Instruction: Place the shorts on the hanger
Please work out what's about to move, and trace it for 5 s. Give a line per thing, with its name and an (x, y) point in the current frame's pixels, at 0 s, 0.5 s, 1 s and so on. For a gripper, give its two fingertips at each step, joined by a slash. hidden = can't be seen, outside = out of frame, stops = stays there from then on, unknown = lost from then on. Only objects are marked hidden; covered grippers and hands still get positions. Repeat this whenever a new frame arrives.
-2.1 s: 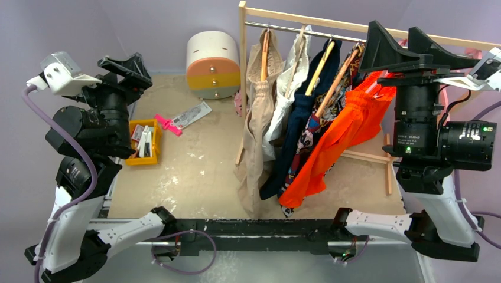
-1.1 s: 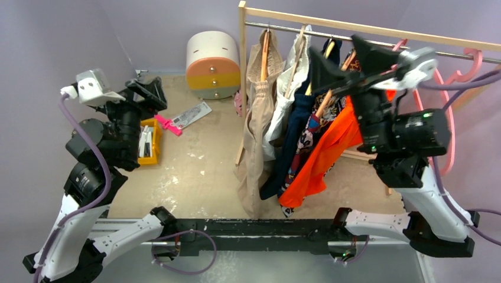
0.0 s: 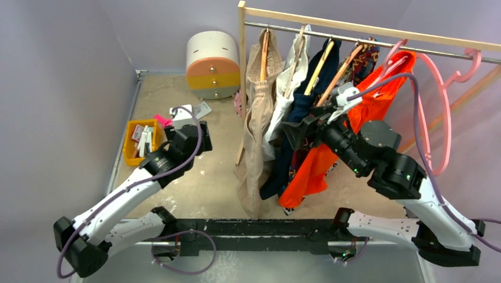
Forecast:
pink patterned shorts: (244, 102) (244, 102) (244, 102) (244, 102) (244, 102) (244, 101) (244, 101) (244, 101) (243, 96) (239, 86) (223, 86)
robot's left gripper: (185, 138)/(205, 136) (217, 123)/(230, 118) (229, 115)/(240, 109) (234, 109)/(244, 102) (229, 117)/(237, 109) (231, 109)/(237, 100) (236, 108)/(240, 100) (238, 111)/(239, 108) (236, 91)/(236, 91) (230, 72)/(230, 72) (190, 40)/(190, 40)
robot's right gripper: (284, 123)/(309, 109) (289, 137)/(310, 116) (311, 157)/(322, 123) (305, 158)/(316, 124) (302, 158)/(312, 124) (303, 158)/(313, 124) (303, 158)/(313, 124) (303, 158)/(313, 124) (308, 159)/(318, 124) (307, 160)/(317, 126) (305, 162)/(314, 127)

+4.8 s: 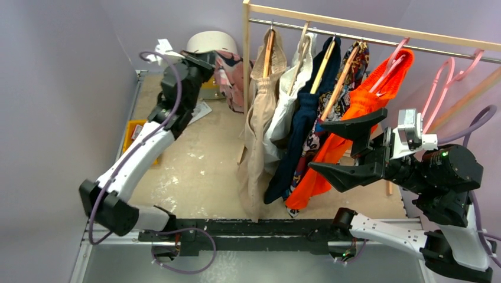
pink patterned shorts: (233, 81) (202, 97) (173, 121) (153, 135) (182, 146) (201, 163) stops
robot's left gripper: (213, 51)/(213, 51) (156, 53)/(156, 53) (109, 78)/(109, 78) (110, 30)/(110, 30) (173, 76)/(173, 76) (193, 116)/(193, 116) (188, 121)/(203, 116) (184, 96)/(202, 97) (220, 86)/(235, 90) (241, 83)/(251, 90) (246, 84)/(252, 87)
robot's right gripper: (307, 161)/(317, 125) (290, 160)/(298, 124) (251, 153)/(259, 121) (249, 142)/(257, 106) (240, 146)/(250, 116) (232, 133)/(251, 111) (249, 147)/(261, 117) (255, 159)/(264, 127) (263, 162)/(272, 129) (265, 167)/(273, 136) (264, 164)/(274, 135)

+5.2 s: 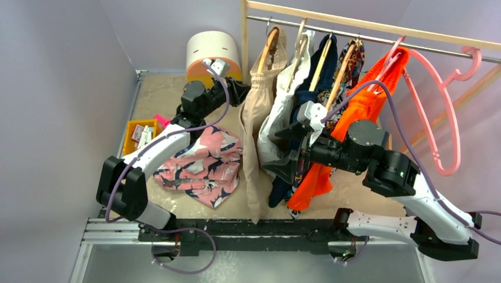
wooden clothes rack: (361, 88) (350, 88) (339, 88) (326, 87) (313, 85) stops
pink plastic hanger: (438, 104) (426, 103) (414, 102) (401, 98) (389, 94) (387, 94) (386, 93) stops
beige shorts on wooden hanger: (259, 118) (251, 119) (244, 119) (236, 120) (228, 121) stops
white shorts on wooden hanger: (283, 99) (275, 99) (267, 101) (260, 103) (252, 105) stops
navy shorts on wooden hanger: (304, 120) (297, 120) (290, 121) (284, 121) (277, 121) (274, 122) stops
multicolour print shorts on wooden hanger: (326, 124) (319, 123) (312, 122) (306, 122) (300, 121) (297, 121) stops
orange shorts on pink hanger: (347, 128) (342, 128) (336, 127) (328, 125) (320, 123) stops
robot's left gripper: (247, 84)/(251, 86) (242, 84)/(246, 86) (222, 84)/(226, 85) (209, 85)/(211, 86) (205, 87)/(207, 87) stops
robot's right gripper: (263, 164)/(275, 136) (263, 164)/(275, 137) (263, 164)/(275, 137) (265, 163)/(281, 142) (272, 167)/(284, 143) (268, 186)/(274, 160) (270, 193)/(274, 167) (279, 137)/(290, 101) (336, 59)/(343, 61) (353, 44)/(357, 62) (359, 28)/(365, 51)

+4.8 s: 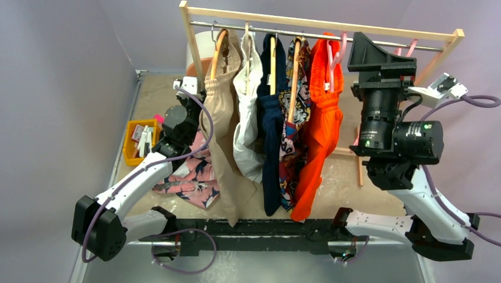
wooden clothes rack: (310, 85) (310, 85) (310, 85) (310, 85) (308, 80) (305, 75) (303, 70) (301, 65) (299, 61) stops
pink plastic hanger: (383, 93) (383, 93) (383, 93) (383, 93) (381, 84) (379, 75) (377, 65) (369, 56) (361, 48) stops
beige shorts on wooden hanger: (225, 121) (225, 121) (225, 121) (225, 121) (224, 120) (223, 119) (223, 118) (224, 114) (226, 110) stops
white shorts on wooden hanger: (248, 106) (248, 106) (248, 106) (248, 106) (247, 105) (245, 103) (245, 101) (246, 97) (248, 94) stops
navy shorts on wooden hanger: (271, 123) (271, 123) (271, 123) (271, 123) (270, 120) (269, 116) (268, 113) (269, 108) (270, 103) stops
multicolour print shorts on wooden hanger: (293, 122) (293, 122) (293, 122) (293, 122) (292, 119) (292, 117) (291, 114) (292, 108) (292, 102) stops
orange shorts on pink hanger: (320, 124) (320, 124) (320, 124) (320, 124) (318, 119) (316, 114) (314, 108) (313, 101) (312, 94) stops
robot's right gripper: (357, 33)/(364, 55) (355, 22)/(359, 45) (364, 11)/(366, 35) (369, 5)/(366, 25) (360, 17)/(360, 22) (354, 6)/(355, 10) (349, 1)/(351, 3) outside outside outside (334, 4)/(337, 2)

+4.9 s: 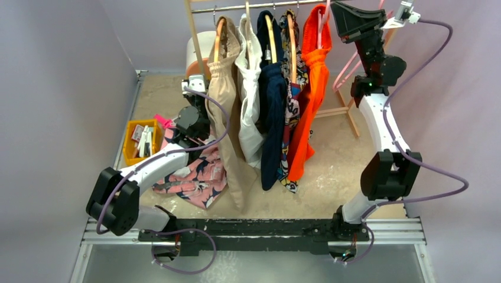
pink plastic hanger: (359, 45) (359, 45) (368, 45) (371, 47) (372, 47) (373, 47) (373, 47) (372, 48) (371, 48) (368, 47) (364, 46)
robot's left gripper: (205, 80)/(207, 80) (203, 82)/(207, 82) (186, 89)/(204, 87) (140, 134)/(156, 119) (144, 162)/(160, 145) (144, 159)/(160, 142) (141, 159)/(158, 142) (152, 160)/(169, 145) (164, 167)/(178, 152) (166, 170)/(178, 157) (174, 169)/(175, 168)
robot's right gripper: (334, 3)/(335, 2) (338, 17)/(348, 11) (340, 57)/(353, 48) (325, 94)/(338, 89) (319, 120)/(339, 125) (293, 96)/(314, 95) (270, 140)/(296, 137) (309, 142)/(325, 141) (277, 157)/(299, 153) (259, 177)/(277, 165) (248, 183)/(263, 167)

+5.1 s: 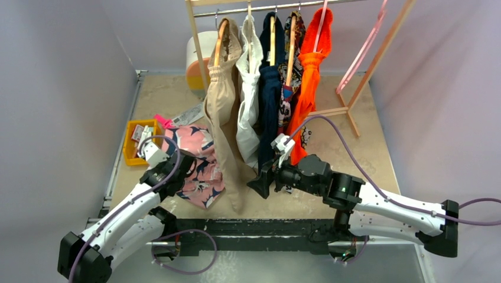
pink patterned shorts: (193, 167) (190, 167) (181, 163) (171, 156) (163, 151) (156, 146) (195, 160) (234, 174) (246, 171) (245, 160) (237, 156)
robot's left gripper: (175, 168)/(175, 168) (156, 144)/(156, 144) (125, 110)/(125, 110) (99, 68)/(99, 68) (107, 59)/(107, 59) (108, 58)/(108, 58) (105, 76)/(106, 74) (141, 130)/(156, 122) (123, 156)/(139, 145) (184, 150)/(196, 152) (198, 158)/(206, 167)
robot's right gripper: (248, 183)/(262, 167) (241, 179)/(253, 160) (221, 174)/(231, 151) (191, 190)/(200, 164) (160, 198)/(174, 174) (158, 183)/(174, 169) (178, 156)/(178, 156) (249, 135)/(249, 135) (257, 133)/(257, 133) (261, 118)/(261, 118) (242, 110)/(242, 110)

